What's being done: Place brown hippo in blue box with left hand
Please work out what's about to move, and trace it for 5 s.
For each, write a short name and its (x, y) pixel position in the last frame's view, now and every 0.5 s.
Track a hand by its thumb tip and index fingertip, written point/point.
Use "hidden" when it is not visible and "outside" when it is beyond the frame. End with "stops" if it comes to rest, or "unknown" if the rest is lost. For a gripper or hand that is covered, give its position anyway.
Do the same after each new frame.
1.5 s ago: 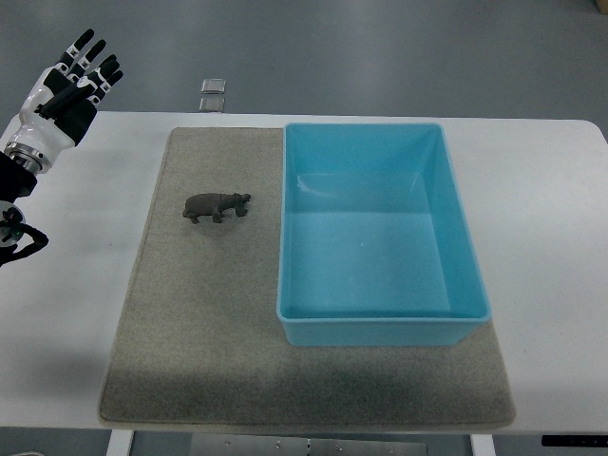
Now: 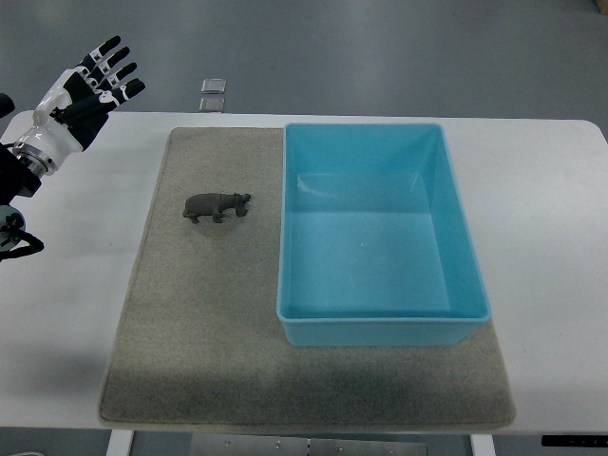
left robot hand: (143, 85)/(119, 37) (143, 99)/(124, 36) (142, 114)/(129, 35) (160, 155)/(163, 70) (185, 202)/(207, 120) (194, 211)/(221, 138) (199, 215)/(227, 153) (197, 211)/(225, 164) (198, 215)/(223, 174) (199, 218)/(221, 185) (201, 219)/(222, 191)

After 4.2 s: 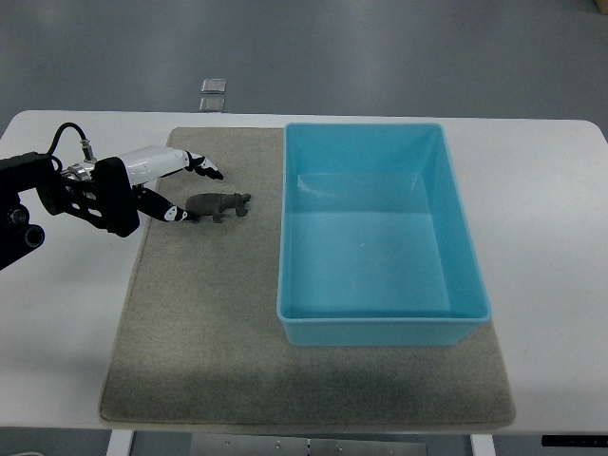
brown toy hippo: (216, 206) (216, 206) (216, 207) (216, 208) (222, 181) (230, 149) (237, 116) (300, 143) (332, 177) (330, 206) (327, 222)
left robot hand: (199, 218)/(222, 178) (200, 219)/(220, 189) (203, 219)/(222, 192) (206, 219)/(224, 194) (213, 193)/(230, 167) (220, 161)/(237, 134) (228, 129)/(244, 101) (288, 156)/(309, 128) (318, 189)/(342, 163) (317, 206)/(346, 176) (302, 210)/(353, 150)

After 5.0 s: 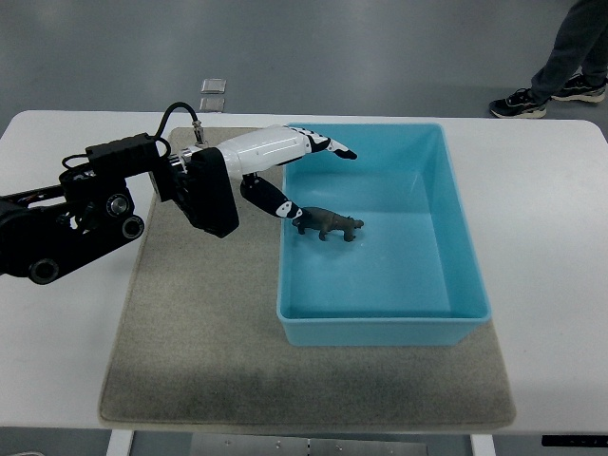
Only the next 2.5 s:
left robot hand: (302, 214)/(356, 157) (297, 172)/(321, 78) (245, 136)/(237, 58) (193, 104)/(159, 46) (151, 93)/(113, 62) (145, 94)/(108, 68)

